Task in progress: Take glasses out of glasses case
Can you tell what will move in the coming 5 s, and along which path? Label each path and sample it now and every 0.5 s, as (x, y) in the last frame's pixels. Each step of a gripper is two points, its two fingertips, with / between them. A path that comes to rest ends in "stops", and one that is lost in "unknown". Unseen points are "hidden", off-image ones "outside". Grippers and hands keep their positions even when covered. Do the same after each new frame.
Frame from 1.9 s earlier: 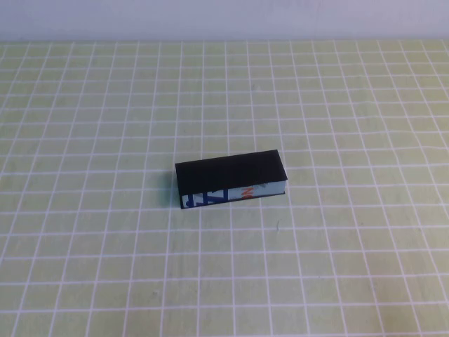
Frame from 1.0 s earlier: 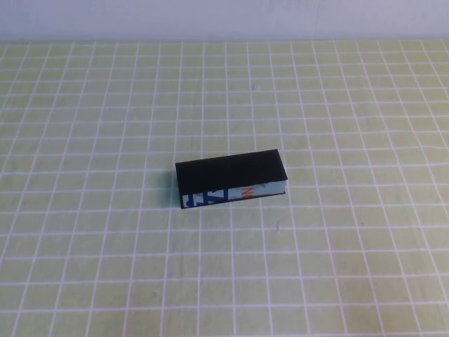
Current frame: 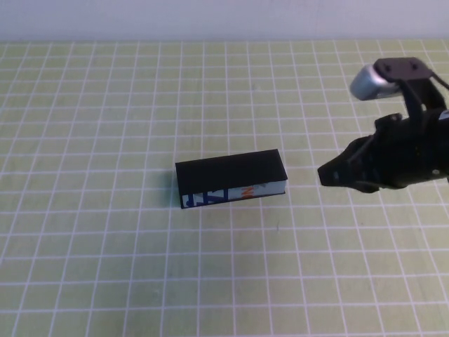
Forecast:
black glasses case with printed sides: (231, 178) (231, 178) (231, 178) (231, 178) (231, 178) (231, 178) (231, 178) (232, 182) (232, 186) stops
robot's left gripper: outside outside outside (50, 211)/(50, 211) (139, 113)/(139, 113) (171, 101)/(171, 101) (222, 130)/(222, 130) (240, 160)/(240, 160) (231, 150)/(231, 150) (219, 151)/(219, 151) (221, 156)/(221, 156)
robot's right gripper: (328, 174)/(328, 174) (320, 182)/(320, 182) (320, 182)/(320, 182) (315, 174)/(315, 174) (318, 189)/(318, 189) (284, 209)/(284, 209) (290, 203)/(290, 203) (289, 206)/(289, 206) (272, 212)/(273, 210) (245, 214)/(247, 191) (237, 209)/(239, 187)

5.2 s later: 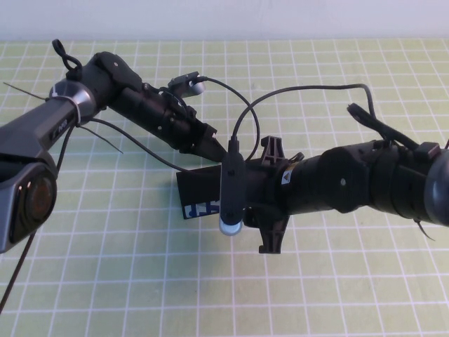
black glasses case with printed sides: (232, 188) (232, 188) (232, 188) (232, 186) (232, 181) (233, 177) (234, 176) (235, 175) stops
robot's left gripper: (224, 159)/(224, 159) (224, 158)/(224, 158) (224, 158)/(224, 158) (224, 158)/(224, 158) (224, 159)/(224, 159) (224, 159)/(224, 159) (187, 116)/(187, 116) (146, 66)/(146, 66) (161, 154)/(161, 154) (182, 181)/(182, 181) (204, 171)/(204, 171)
robot's right gripper: (238, 212)/(239, 190) (235, 203)/(236, 183) (234, 199)/(235, 184) (234, 200)/(235, 185) (233, 190)/(234, 181) (232, 180)/(233, 177) (233, 174)/(233, 172) (234, 170)/(234, 168) stops

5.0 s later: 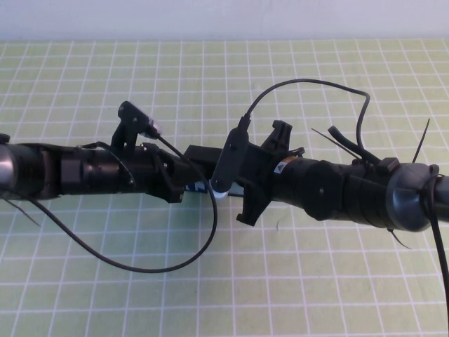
black glasses case with printed sides: (236, 173) (237, 173) (238, 173) (242, 173) (244, 173) (248, 169) (250, 163) (253, 163) (251, 170) (252, 167) (253, 164)
robot's left gripper: (204, 171)/(204, 171) (202, 179)/(202, 179) (204, 165)/(204, 165) (205, 163)/(205, 163) (206, 164)/(206, 164) (207, 164)/(207, 164) (208, 164)/(208, 164) (209, 165)/(209, 165) (209, 165)/(209, 165) (211, 159)/(212, 159) (189, 144)/(189, 144)
robot's right gripper: (236, 168)/(236, 166) (236, 168)/(236, 166) (236, 167)/(236, 166) (236, 166)/(237, 164) (237, 160)/(237, 159) (251, 138)/(254, 135) (276, 128)/(285, 121) (294, 135)/(309, 127) (293, 156)/(308, 148) (287, 117)/(301, 110) (254, 176)/(265, 169)

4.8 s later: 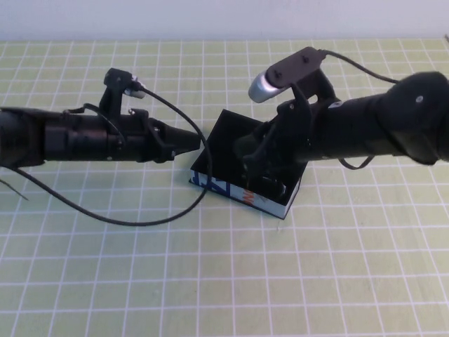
black-framed glasses: (248, 179) (248, 179) (248, 179) (248, 179) (248, 179) (248, 179) (248, 177) (249, 164) (250, 144) (273, 143) (329, 173)
robot's left gripper: (199, 141)/(199, 141) (188, 150)/(188, 150) (185, 163)/(185, 163) (186, 163)/(186, 163) (186, 163)/(186, 163) (186, 163)/(186, 163) (186, 164)/(186, 164) (186, 164)/(186, 164) (187, 165)/(187, 165) stops
robot's right gripper: (240, 145)/(251, 138) (259, 162)/(270, 155) (237, 184)/(249, 172) (231, 178)/(242, 164) (240, 181)/(249, 166) (240, 187)/(250, 172) (241, 185)/(248, 174) (244, 179)/(246, 175) (240, 155)/(243, 151) (291, 122)/(295, 120) (372, 170)/(377, 170)

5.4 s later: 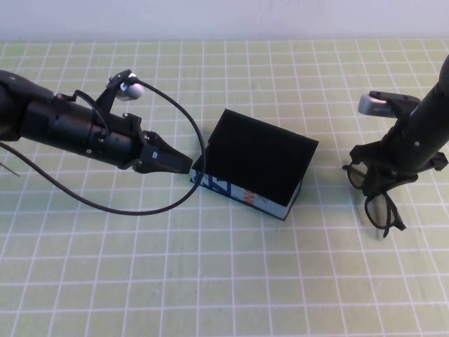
robot's left gripper: (188, 168)/(188, 168) (188, 168)/(189, 168) (175, 139)/(175, 139) (121, 64)/(121, 64) outside outside outside stops
robot's right gripper: (365, 191)/(369, 192) (362, 189)/(382, 191) (410, 200)/(412, 200) outside outside outside outside outside outside outside outside

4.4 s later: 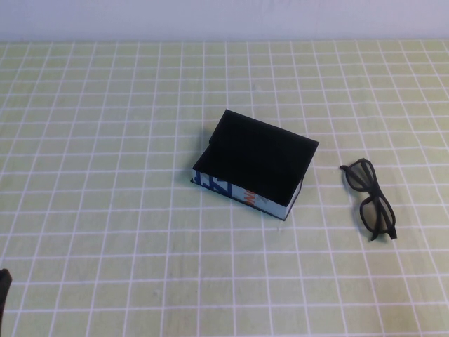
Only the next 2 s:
robot's left gripper: (0, 277)/(0, 277) (1, 277)/(1, 277) (1, 277)/(1, 277) outside outside

